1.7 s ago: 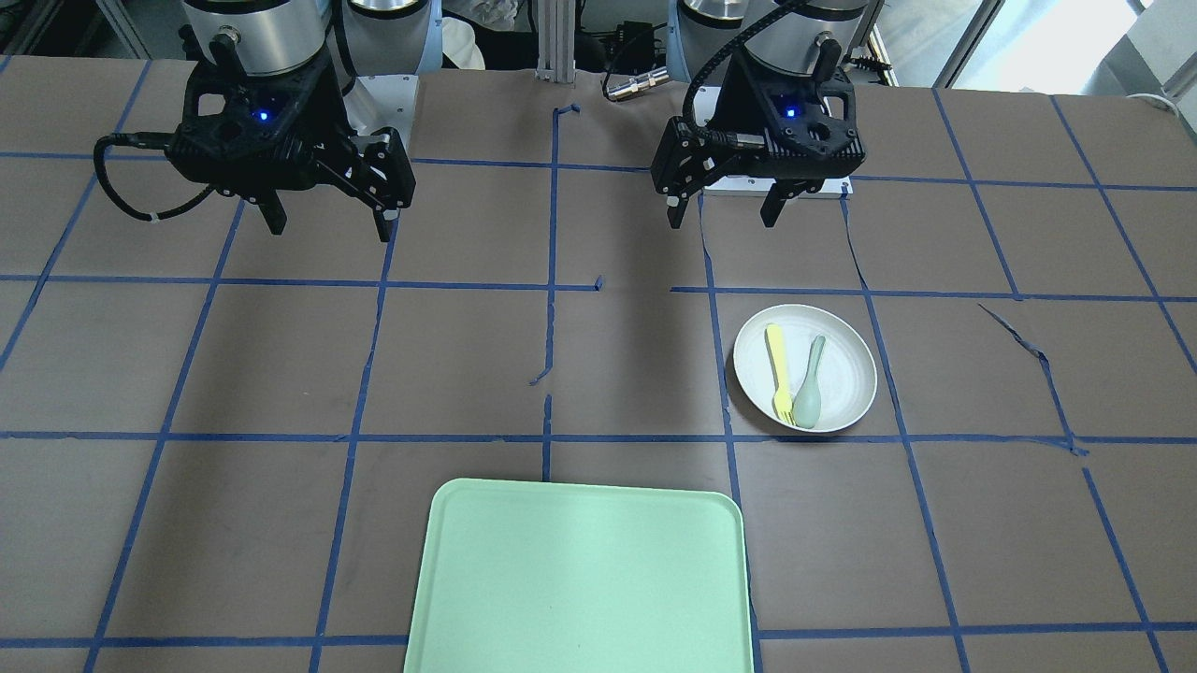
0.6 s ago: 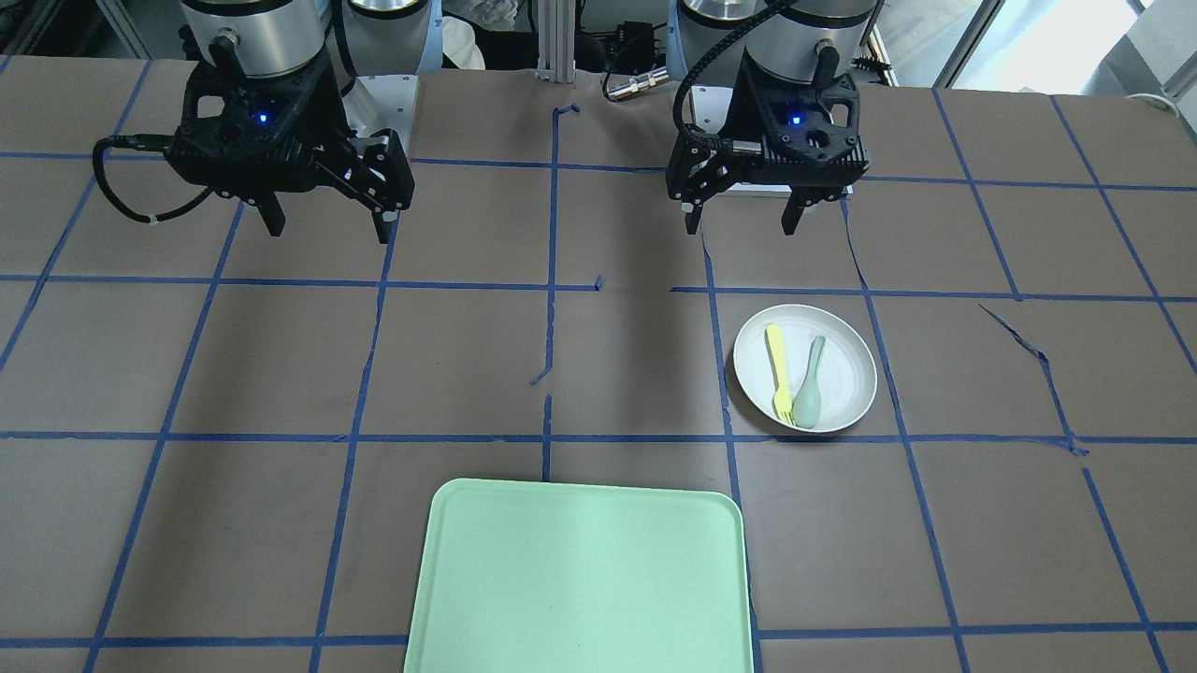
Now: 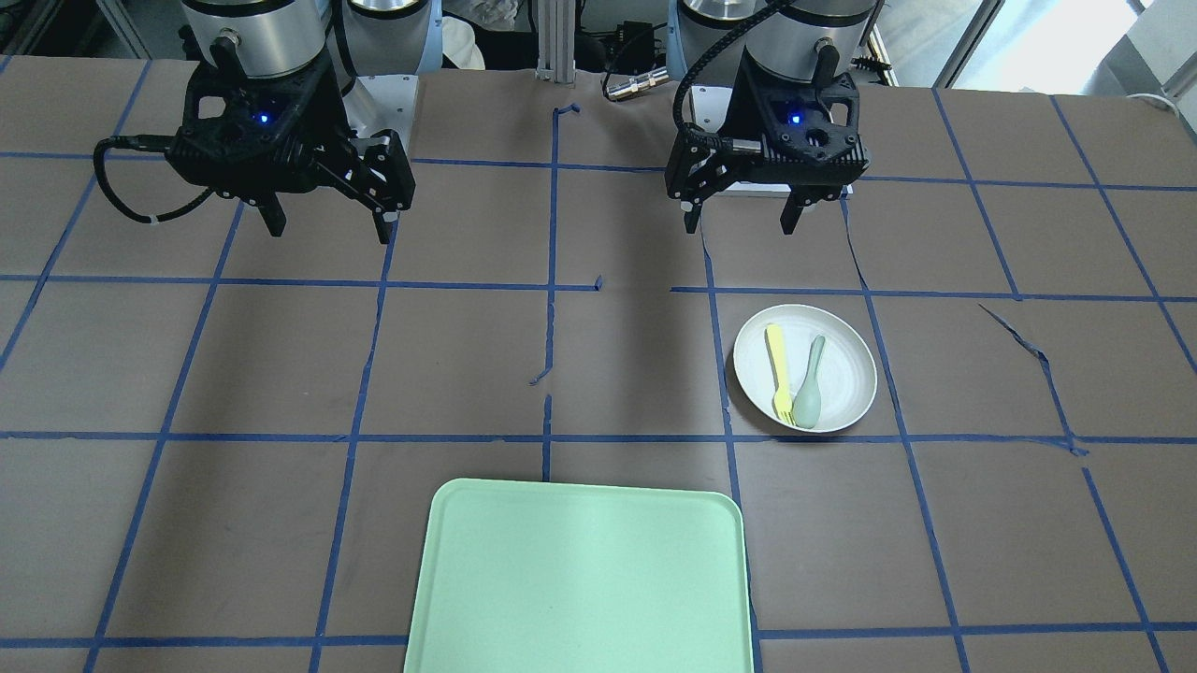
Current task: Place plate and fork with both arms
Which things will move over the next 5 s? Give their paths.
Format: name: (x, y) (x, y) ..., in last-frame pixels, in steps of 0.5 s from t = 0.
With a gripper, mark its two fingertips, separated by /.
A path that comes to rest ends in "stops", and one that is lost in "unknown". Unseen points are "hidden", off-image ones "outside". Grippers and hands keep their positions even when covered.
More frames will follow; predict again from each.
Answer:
white round plate: (804, 368) (804, 368) (804, 368) (804, 368) (804, 368) (804, 368) (804, 368) (804, 368) (802, 371) (797, 376) (780, 391)
yellow plastic fork: (778, 374) (778, 374) (778, 374) (778, 374) (778, 374) (778, 374) (778, 374) (778, 374) (776, 376) (772, 380) (755, 395)
pale green spoon: (810, 385) (810, 385) (810, 385) (810, 385) (810, 385) (810, 385) (810, 385) (810, 385) (808, 387) (805, 390) (789, 404)
robot's left gripper: (780, 229)/(692, 229) (780, 231)/(692, 230) (780, 232)/(692, 231) (780, 232)/(692, 231) (780, 232)/(692, 231) (806, 266)/(723, 264) (886, 324)/(819, 320) (898, 340)/(844, 337) (886, 361)/(842, 360) (869, 369)/(858, 368) (850, 386)/(847, 386)

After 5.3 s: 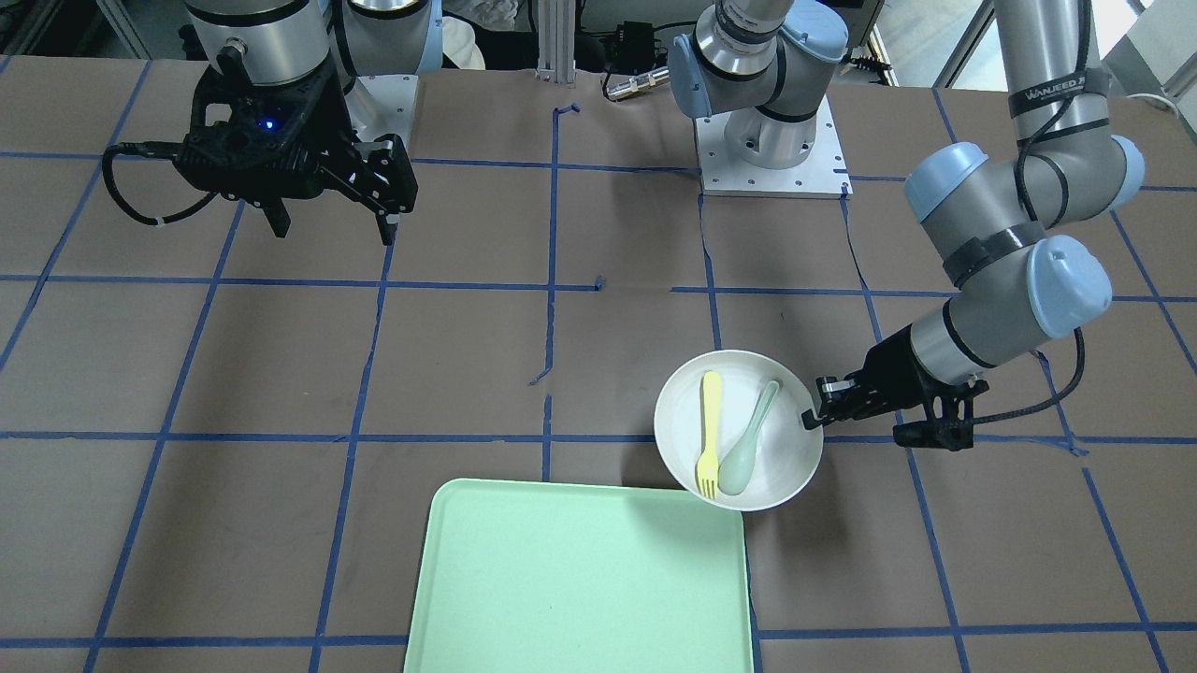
white round plate: (737, 428) (648, 521) (610, 569) (598, 585) stops
yellow plastic fork: (709, 434) (620, 527) (583, 577) (572, 594) stops
pale green spoon: (746, 443) (659, 532) (621, 581) (610, 597) stops
robot's left gripper: (808, 423)/(805, 423) (717, 511)/(714, 512) (673, 561)/(670, 561) (676, 572)/(665, 573) (750, 498)/(691, 507) (790, 324)/(715, 333) (809, 244)/(728, 252) (822, 233)/(738, 236) stops
robot's right gripper: (385, 241)/(288, 235) (385, 241)/(288, 234) (385, 242)/(288, 235) (385, 242)/(288, 235) (385, 241)/(288, 234) (385, 241)/(288, 235) (385, 241)/(287, 235) (388, 246)/(290, 240) (408, 254)/(310, 257) (519, 437)/(425, 439) (597, 548)/(518, 549)

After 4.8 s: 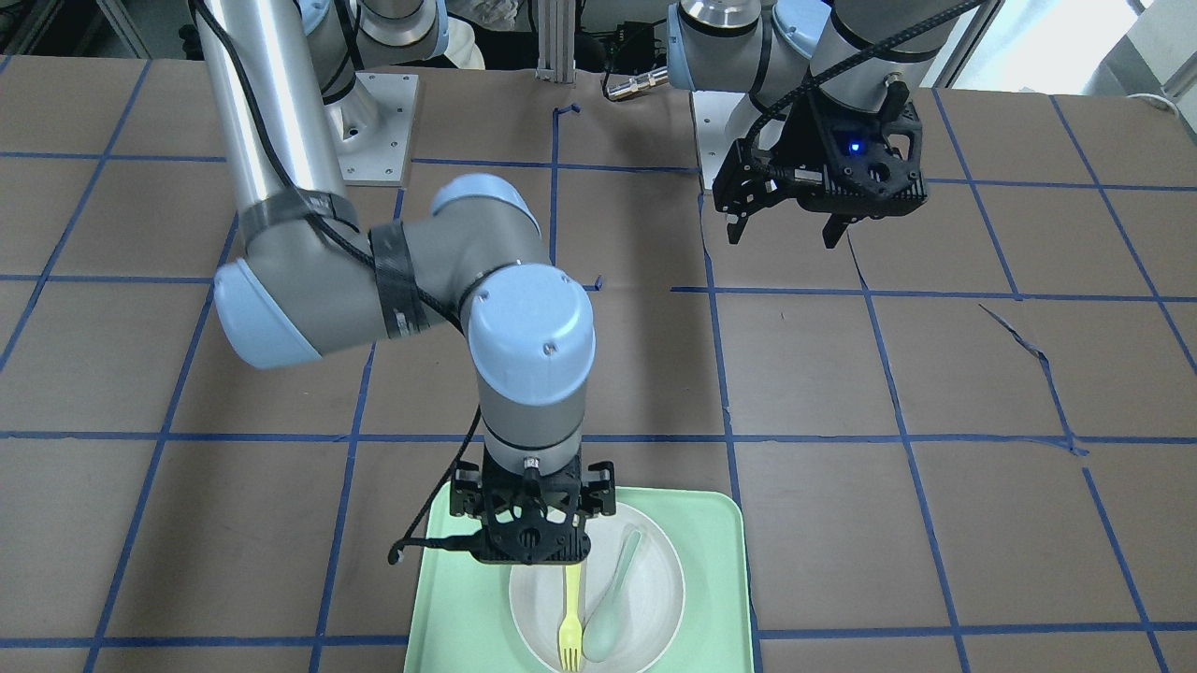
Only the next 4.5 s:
yellow plastic fork: (570, 596) (570, 596) (570, 596) (570, 596) (570, 596) (487, 601) (468, 601) stops
robot's right gripper: (576, 521)/(490, 521) (600, 551)/(528, 553) (605, 554)/(549, 557) (587, 555)/(564, 556) (582, 554)/(564, 555) (503, 551)/(483, 551) (479, 558)/(459, 558) (480, 514)/(417, 516) (410, 347)/(311, 348) (379, 269)/(272, 269)

